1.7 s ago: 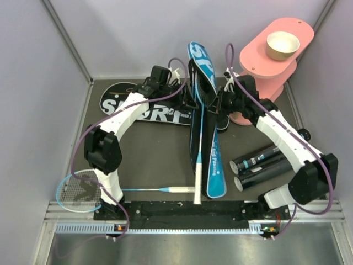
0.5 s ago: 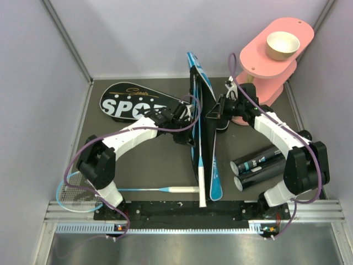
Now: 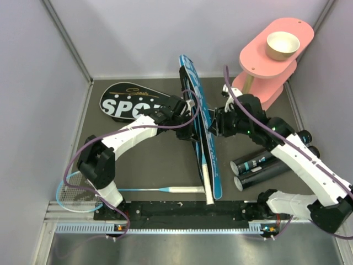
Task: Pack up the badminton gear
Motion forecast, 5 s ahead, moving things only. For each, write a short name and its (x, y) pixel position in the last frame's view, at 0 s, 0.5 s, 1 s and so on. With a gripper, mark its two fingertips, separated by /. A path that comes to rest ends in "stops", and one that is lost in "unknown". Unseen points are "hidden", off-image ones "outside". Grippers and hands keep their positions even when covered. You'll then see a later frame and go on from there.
blue racket bag: (201, 125) (199, 125) (199, 125) (200, 124) (201, 123) (184, 115) (176, 112) (171, 112) (167, 112) (172, 107) (145, 106)
blue badminton racket: (200, 132) (199, 131) (198, 130) (198, 128) (198, 126) (184, 119) hidden hidden hidden (169, 112) (143, 109)
blue badminton racket: (129, 190) (129, 190) (129, 190) (129, 190) (129, 190) (129, 190) (129, 190) (130, 189) (140, 183) (158, 175) (165, 174)
robot's left gripper: (199, 140)/(199, 140) (198, 140)/(198, 140) (200, 138)/(200, 138) (200, 140)/(200, 140) (198, 140)/(198, 140) (187, 125)/(187, 125) (174, 124)/(174, 124) (168, 125)/(168, 125) (163, 123)/(163, 123) (154, 116)/(154, 116) (125, 99)/(125, 99)
robot's right gripper: (210, 129)/(215, 128) (203, 150)/(203, 150) (205, 153)/(208, 152) (201, 144)/(201, 144) (198, 141)/(207, 138) (175, 187)/(179, 168) (146, 189)/(146, 176) (144, 193)/(143, 185) (150, 183)/(150, 183) (166, 175)/(166, 175) (182, 187)/(182, 187)

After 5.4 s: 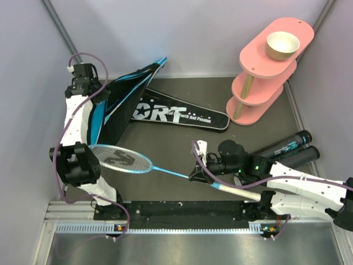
blue racket bag: (120, 105) (130, 110) (142, 114) (155, 115) (166, 118) (175, 117) (181, 116) (182, 121) (182, 125) (184, 128) (186, 130)
blue badminton racket: (117, 107) hidden hidden hidden hidden (173, 119) (177, 120) (179, 124) (179, 128) (180, 130) (180, 132)
blue badminton racket: (172, 172) (179, 159) (187, 150) (191, 146) (188, 135) (182, 126) (182, 122) (182, 123) (181, 127) (181, 130) (182, 132)
robot's left gripper: (107, 96)/(107, 96) (116, 101)/(116, 101) (135, 108)/(135, 108) (149, 110)/(149, 110) (166, 118)/(166, 118) (177, 122)/(177, 122) (179, 129)/(179, 129) (183, 132)/(183, 132) (182, 142)/(182, 142) (180, 143)/(180, 143) (179, 146)/(179, 146)
robot's right gripper: (189, 178)/(189, 178) (194, 160)/(194, 160) (190, 154)/(190, 154) (193, 148)/(193, 148) (186, 132)/(186, 132) (176, 124)/(176, 124) (185, 120)/(185, 120) (177, 121)/(177, 121) (183, 130)/(183, 130) (182, 130)/(182, 130) (179, 139)/(190, 134)

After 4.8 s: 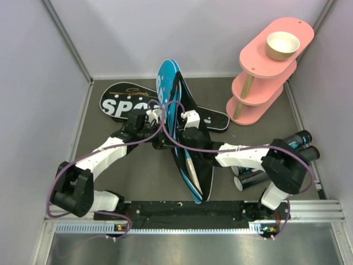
blue racket bag: (186, 130) (187, 132) (188, 132) (180, 133) (179, 136) (179, 137) stops
blue badminton racket: (180, 132) (180, 134) (180, 134) (178, 136) (178, 138) (177, 139) stops
blue badminton racket: (182, 132) (183, 134) (182, 134) (180, 136) (179, 138) (179, 139) stops
robot's left gripper: (179, 146)/(179, 146) (178, 146)/(178, 146) (177, 147)/(177, 147) (174, 141)/(179, 139) (179, 135)/(191, 136) (182, 134)/(182, 134) (180, 136)/(180, 136) stops
robot's right gripper: (178, 135)/(185, 133) (194, 111)/(209, 105) (194, 119)/(197, 117) (188, 115)/(188, 115) (185, 118)/(185, 118) (186, 115)/(193, 120) (200, 75)/(206, 75) (199, 84)/(203, 84) (198, 83)/(202, 83) stops

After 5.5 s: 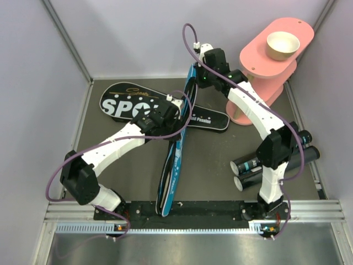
blue racket bag: (178, 139) (178, 144) (179, 144) (179, 144) (178, 144) (178, 144) (177, 144) (177, 145) (179, 147) (180, 143) (180, 144)
robot's left gripper: (180, 138)/(180, 138) (180, 143)/(180, 143) (181, 143)/(181, 143) (181, 143)/(181, 143) (181, 143)/(181, 143) (181, 143)/(181, 143) (181, 143)/(181, 143) (178, 144)/(178, 144) (176, 146)/(176, 146) (178, 143)/(178, 143) (178, 144)/(178, 144)
robot's right gripper: (195, 82)/(195, 82) (198, 92)/(198, 92) (201, 94)/(204, 93) (204, 92)/(208, 90) (201, 91)/(206, 89) (200, 89)/(202, 88) (202, 88)/(202, 88) (196, 99)/(196, 99) (190, 130)/(190, 130) (188, 138)/(198, 136) (185, 110)/(196, 112)

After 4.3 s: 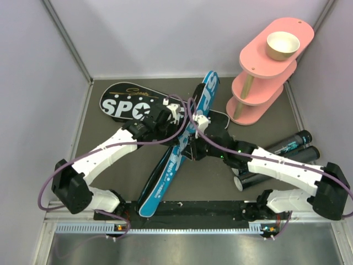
blue racket bag: (180, 143) (180, 144) (180, 145) (180, 147) (181, 149) (181, 151) (181, 152) (181, 150) (181, 142) (184, 132) (186, 127)
robot's left gripper: (178, 143)/(178, 143) (178, 143)/(178, 143) (175, 144)/(181, 145) (183, 124)/(187, 125) (185, 124)/(189, 126) (186, 124)/(189, 126) (188, 129)/(190, 132) (189, 131)/(189, 131) (181, 150)/(181, 150) (173, 194)/(173, 194) (169, 200)/(170, 201)
robot's right gripper: (182, 151)/(184, 151) (185, 112)/(199, 114) (190, 115)/(190, 115) (188, 116)/(188, 116) (186, 116)/(186, 116) (184, 117)/(184, 117) (185, 118)/(185, 118) (186, 117)/(186, 117) (188, 105)/(188, 105) (196, 94)/(196, 94) (194, 92)/(194, 92)

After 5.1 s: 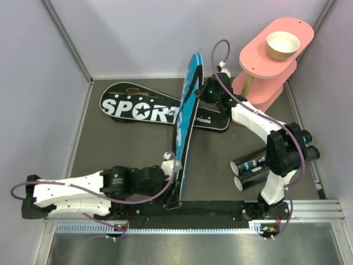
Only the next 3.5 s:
blue racket bag: (186, 126) (200, 130) (202, 131) (199, 130) (169, 122) (139, 115) (131, 130) (131, 148)
robot's left gripper: (172, 200)/(179, 205) (179, 167)/(191, 173) (178, 154)/(190, 157) (180, 137)/(188, 132) (194, 128)/(194, 128) (150, 115)/(150, 115) (137, 142)/(135, 130) (117, 134)/(116, 121)
robot's right gripper: (196, 93)/(196, 93) (207, 110)/(222, 112) (208, 130)/(224, 130) (217, 128)/(231, 124) (220, 131)/(235, 124) (218, 131)/(232, 125) (215, 131)/(229, 126) (238, 128)/(259, 125)

